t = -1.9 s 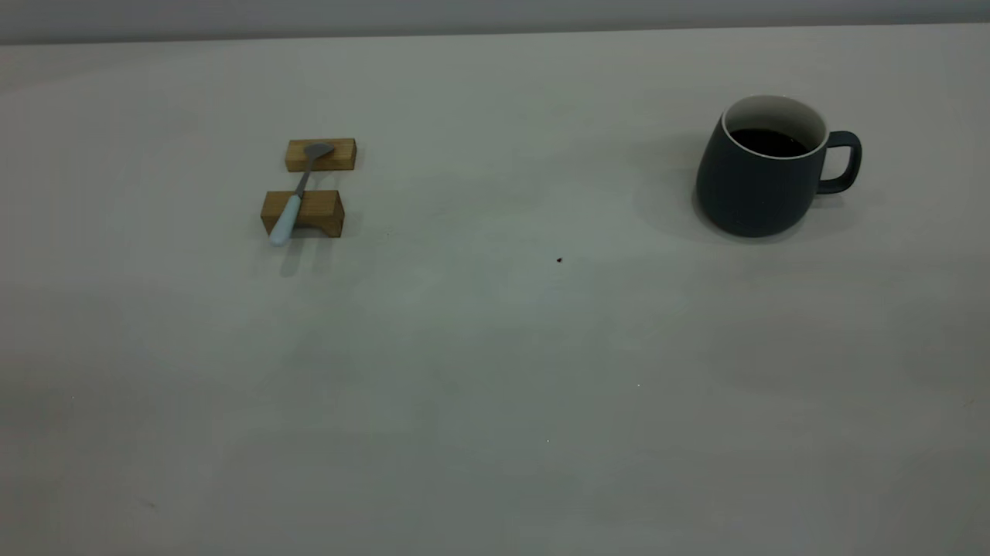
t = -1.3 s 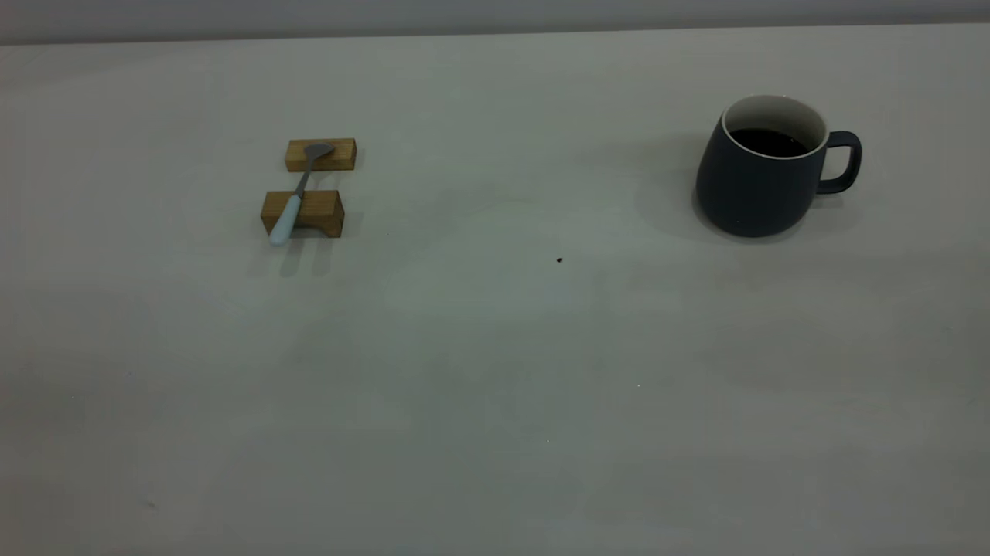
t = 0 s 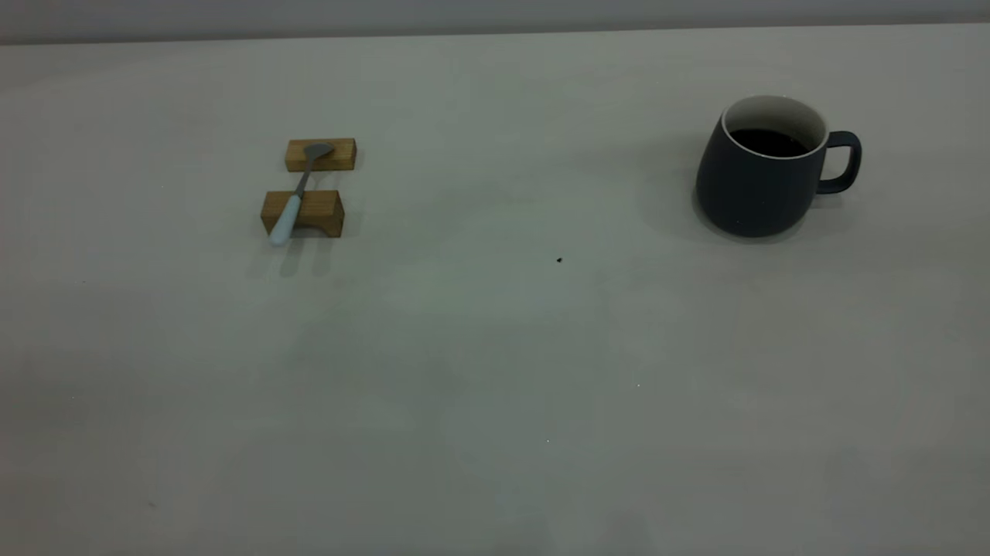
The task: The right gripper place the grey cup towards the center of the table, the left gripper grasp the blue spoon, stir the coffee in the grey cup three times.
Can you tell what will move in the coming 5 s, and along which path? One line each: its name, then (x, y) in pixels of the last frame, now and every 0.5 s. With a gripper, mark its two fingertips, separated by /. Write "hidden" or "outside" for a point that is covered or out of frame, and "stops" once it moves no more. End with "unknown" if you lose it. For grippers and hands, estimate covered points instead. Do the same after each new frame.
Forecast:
dark grey coffee cup: (769, 167) (769, 167) (769, 167) (769, 167) (768, 167) (767, 166) (765, 166) (746, 167) (658, 179) (584, 193) (571, 181)
robot's right gripper: outside outside (967, 73)/outside (931, 130)/(934, 74) (899, 130)/(894, 76) (859, 153)/(847, 100) (838, 178)/(828, 134) (823, 170)/(820, 155) (720, 185)/(720, 170) (642, 200)/(645, 184) (623, 194)/(629, 178)

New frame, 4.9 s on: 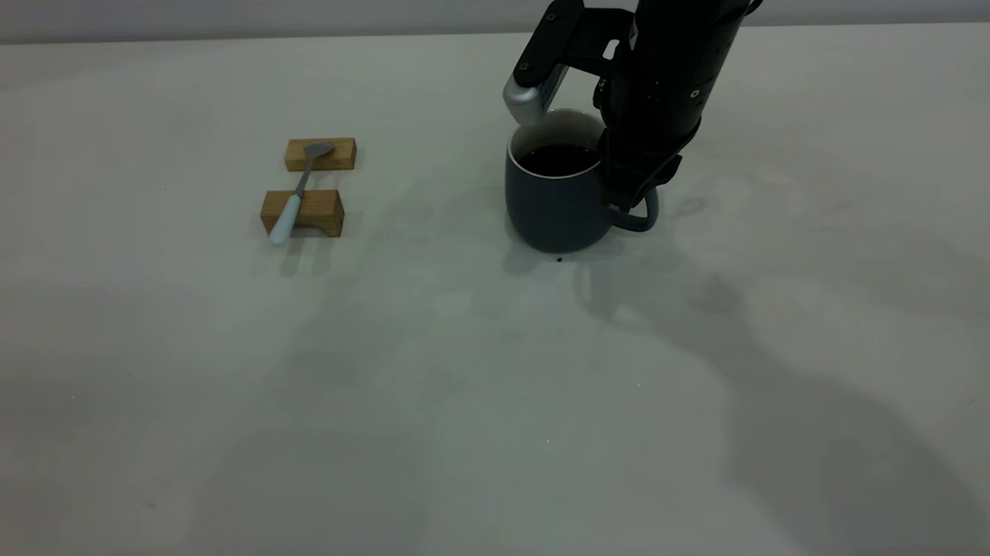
robot's right gripper: (623, 194)/(629, 178) (626, 177)/(652, 123) outside outside outside outside outside stops

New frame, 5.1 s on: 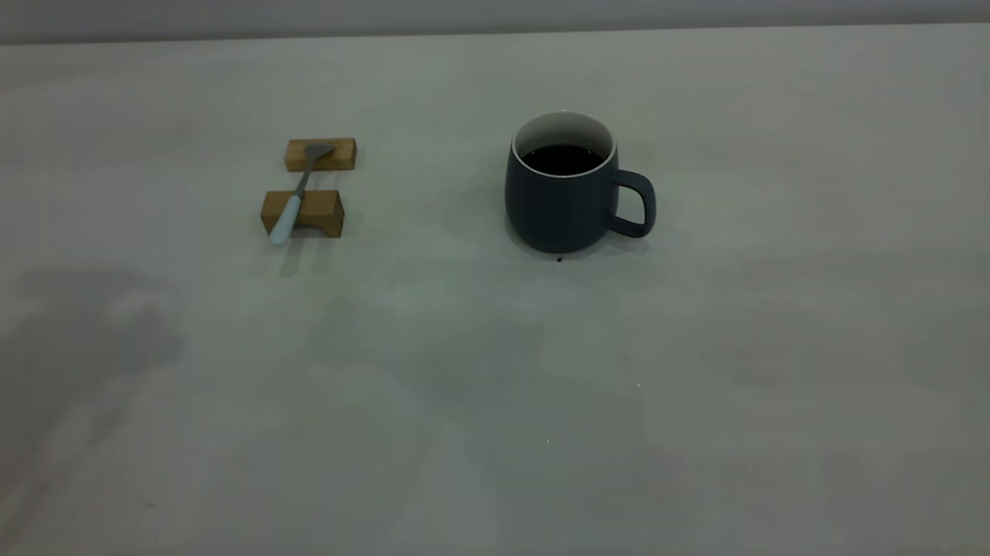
blue-handled spoon: (299, 195) (299, 195) (299, 195) (290, 168) (270, 108) (341, 64) (495, 58) (556, 79) (563, 98) (569, 117) (574, 113)
robot's left gripper: outside (137, 154)/(224, 152) (226, 225)/(300, 225) (278, 240)/(324, 239) (283, 189)/(300, 188) (353, 65)/(367, 53) outside (591, 39)/(589, 30) (588, 59)/(586, 48) (603, 71)/(602, 61) (587, 77)/(585, 66)

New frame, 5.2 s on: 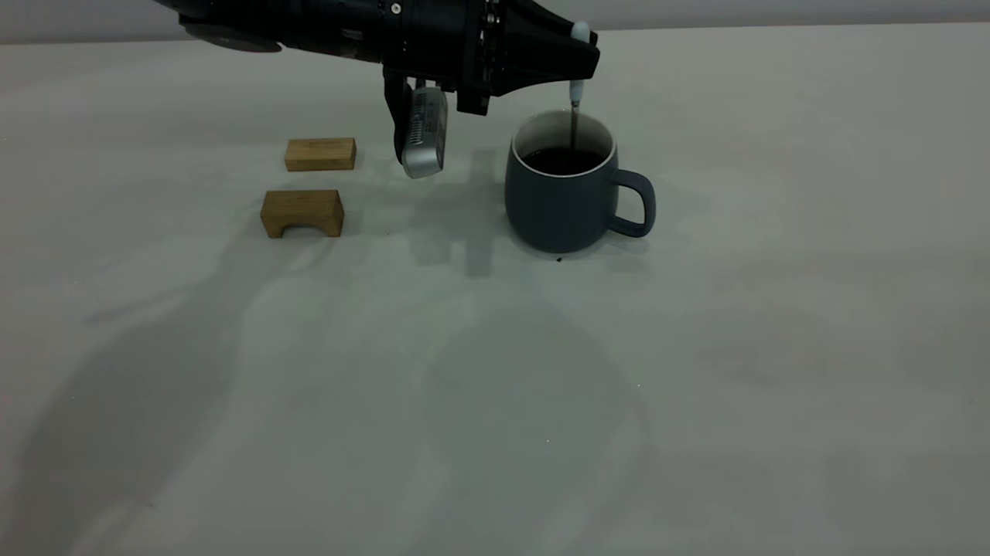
blue-handled spoon: (575, 108) (566, 104) (559, 111) (558, 128) (557, 119) (594, 144) stops
robot's left gripper: (597, 68)/(596, 57) (590, 83)/(587, 76) (601, 50)/(600, 39) (581, 96)/(579, 87) (584, 84)/(582, 74) (588, 96)/(589, 56) (526, 1)/outside outside outside outside outside

